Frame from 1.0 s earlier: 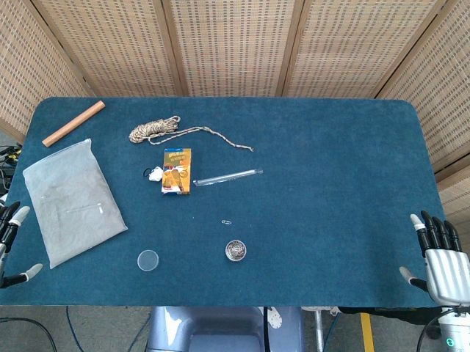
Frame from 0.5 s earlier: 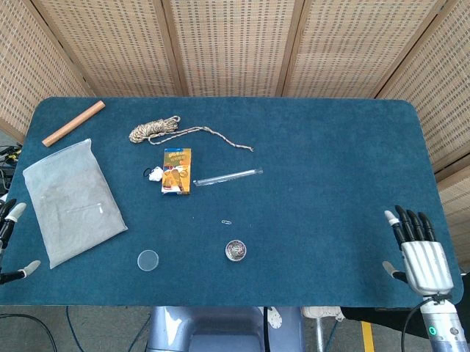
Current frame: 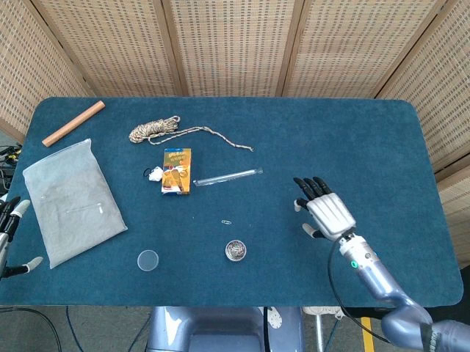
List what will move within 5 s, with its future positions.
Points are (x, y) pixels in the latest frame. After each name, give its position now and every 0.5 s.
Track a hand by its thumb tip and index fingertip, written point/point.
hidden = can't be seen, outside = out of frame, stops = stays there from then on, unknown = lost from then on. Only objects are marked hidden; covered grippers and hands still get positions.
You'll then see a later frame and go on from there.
small silver paper clip: (226, 222) (226, 222) (226, 222) (226, 222) (226, 222) (226, 222) (226, 221) (227, 224) (227, 225) (231, 238) (233, 248)
left robot hand: (42, 258)/(29, 201) (45, 257)/(34, 201) (45, 256)/(34, 199) (44, 254)/(33, 198) (45, 253)/(34, 197) (46, 253)/(35, 197) (46, 253)/(35, 197) (46, 253)/(35, 197) (46, 254)/(36, 197) (48, 256)/(41, 198) (49, 256)/(42, 199)
right robot hand: (304, 225)/(297, 210) (253, 228)/(247, 217) (238, 227)/(233, 217) (232, 227)/(228, 219) (229, 226)/(226, 218) (229, 223)/(226, 216) (228, 224)/(225, 217) (228, 226)/(228, 222) (227, 227)/(228, 224) (231, 238)/(233, 235) (234, 250)/(234, 246)

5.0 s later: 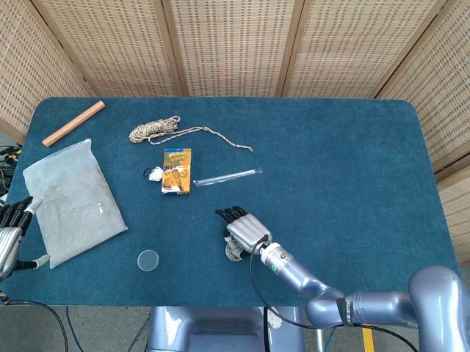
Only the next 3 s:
left robot hand: (49, 256)/(42, 199) (49, 256)/(42, 199) (50, 257)/(42, 199) (50, 257)/(42, 199) (49, 257)/(40, 199) (46, 256)/(35, 200) (43, 257)/(30, 200)
right robot hand: (234, 250)/(234, 246) (236, 252)/(236, 248) (237, 253)/(236, 249) (237, 254)/(228, 240) (242, 249)/(221, 219) (287, 235)/(271, 198) (345, 227)/(336, 182)

